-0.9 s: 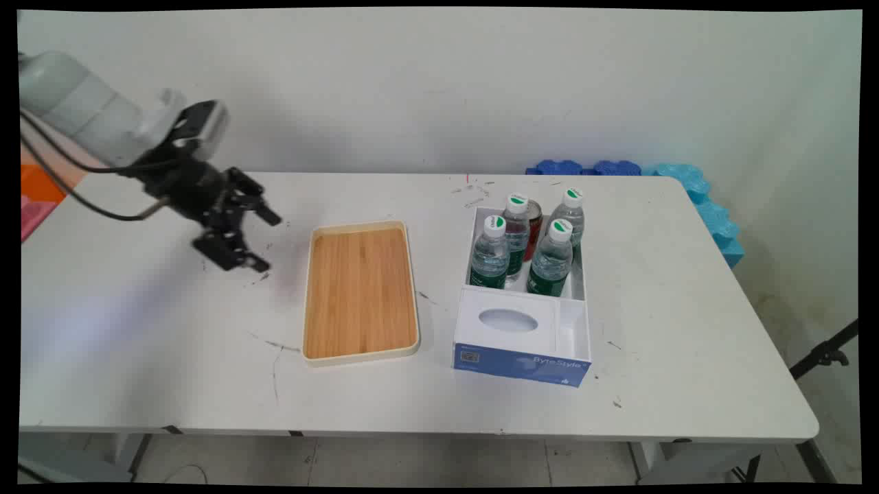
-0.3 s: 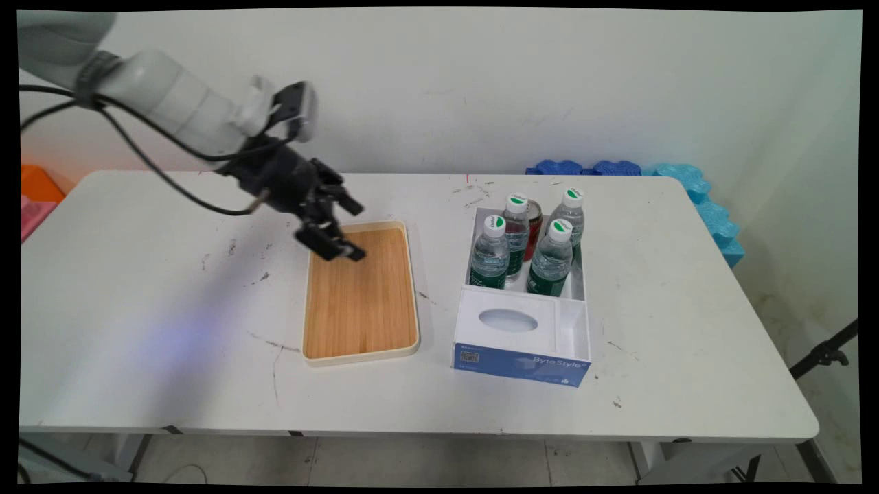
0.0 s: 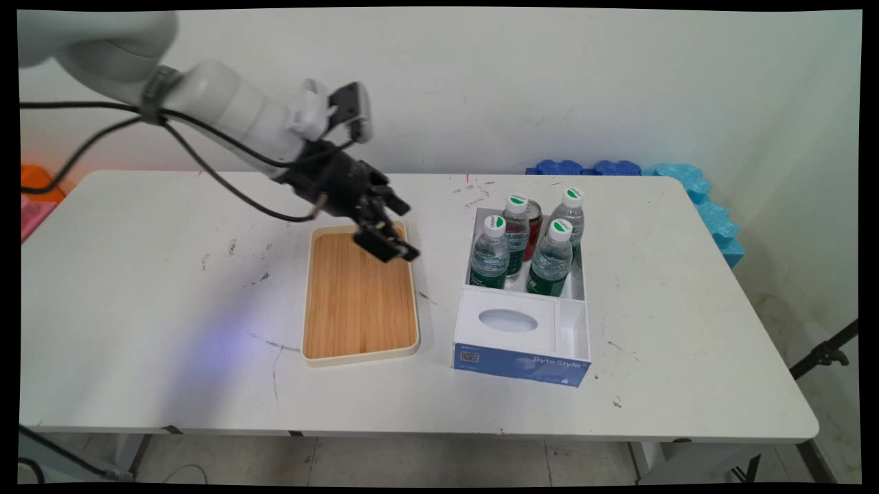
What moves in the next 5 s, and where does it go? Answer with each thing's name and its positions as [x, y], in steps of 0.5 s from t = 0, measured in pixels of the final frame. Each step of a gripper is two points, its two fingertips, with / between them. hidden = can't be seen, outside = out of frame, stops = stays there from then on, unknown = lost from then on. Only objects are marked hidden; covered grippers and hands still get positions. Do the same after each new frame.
clear water bottle with green label: [489, 262] [489, 262] [489, 262] [491, 261] [490, 260] [488, 253] [485, 230] [445, 200] [395, 191] [374, 196] [369, 200]
black robot gripper: [415, 255]/[407, 210] [470, 265]/[456, 217] [493, 269]/[482, 224] [497, 263]/[490, 231] [499, 259]/[493, 234] [497, 253]/[492, 226] [491, 230]/[485, 202] [448, 198]/[443, 169] [395, 187]/[391, 160] [372, 193]/[370, 167] [369, 198]/[367, 173]

